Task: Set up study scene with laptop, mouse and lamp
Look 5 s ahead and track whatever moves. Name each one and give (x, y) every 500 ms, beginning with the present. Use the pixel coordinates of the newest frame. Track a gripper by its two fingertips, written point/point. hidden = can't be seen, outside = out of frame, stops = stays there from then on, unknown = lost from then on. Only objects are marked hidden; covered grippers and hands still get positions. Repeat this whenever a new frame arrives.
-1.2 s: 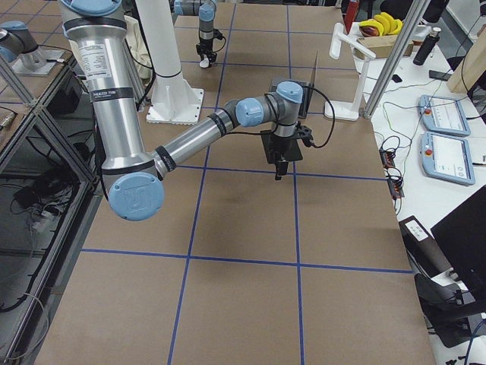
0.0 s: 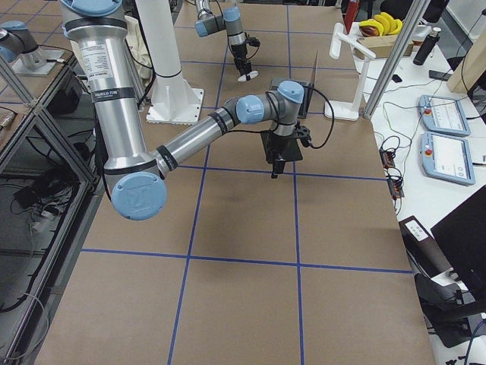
white computer mouse: (248, 76) hidden hidden hidden hidden hidden hidden (275, 131) stops
robot's left gripper: (244, 79)/(249, 81) (259, 91)/(263, 93) (268, 105)/(272, 107) (271, 117)/(275, 120) (269, 122)/(272, 126) (264, 116)/(268, 121) (251, 82)/(253, 86) (261, 61)/(264, 68) (277, 40)/(279, 50) (284, 22)/(284, 32) (289, 1)/(287, 10)
robot's right gripper: (268, 162)/(274, 178) (265, 162)/(270, 178) (265, 162)/(269, 179) (265, 161)/(270, 177) (266, 162)/(270, 178) (269, 161)/(273, 177) (276, 163)/(280, 179) (281, 161)/(284, 178) (284, 168)/(286, 186) (289, 183)/(292, 204) (292, 200)/(296, 224)

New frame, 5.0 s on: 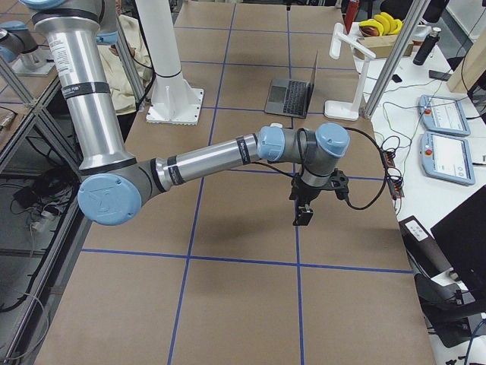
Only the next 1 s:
robot's left gripper: (289, 1)/(287, 10) outside outside
robot's right gripper: (292, 201)/(296, 224) (291, 210)/(295, 236) (283, 223)/(288, 250)

